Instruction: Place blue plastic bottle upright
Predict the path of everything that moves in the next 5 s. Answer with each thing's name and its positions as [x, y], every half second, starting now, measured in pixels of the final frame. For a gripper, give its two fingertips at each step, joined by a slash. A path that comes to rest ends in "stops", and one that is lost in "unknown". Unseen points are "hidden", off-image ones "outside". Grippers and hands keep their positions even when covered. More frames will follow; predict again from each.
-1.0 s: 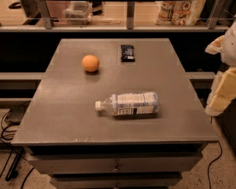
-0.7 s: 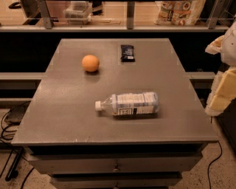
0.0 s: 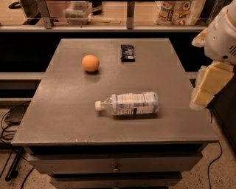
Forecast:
clear plastic bottle with white cap: [128, 104] [128, 104] [128, 104] [128, 104] [128, 104] [128, 104] [128, 104] [128, 104] [127, 101] [126, 95] [124, 87]
robot gripper with yellow fingers: [196, 107]/[194, 44] [174, 111]/[172, 49] [152, 115]/[150, 54] [136, 117]/[134, 59] [132, 116]/[130, 62] [129, 117]/[125, 67] [128, 121]/[122, 77] [128, 118]/[124, 88] [126, 113]/[124, 93] [124, 107]/[124, 87] [122, 100]/[123, 79]

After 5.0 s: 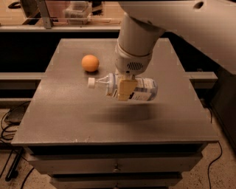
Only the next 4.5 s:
clear plastic bottle with white cap: [124, 87] [126, 79] [128, 71] [132, 66] [134, 64] [135, 65] [136, 71] [138, 75] [140, 76] [142, 76]
robot gripper with yellow fingers: [122, 100]/[123, 79] [122, 92]/[125, 72] [124, 84]/[125, 65] [125, 79]/[127, 60] [126, 77]/[129, 58] [126, 77]/[130, 59] [127, 79]/[131, 63] [128, 81]/[134, 66] [130, 82]/[138, 68] [129, 86]/[139, 67]

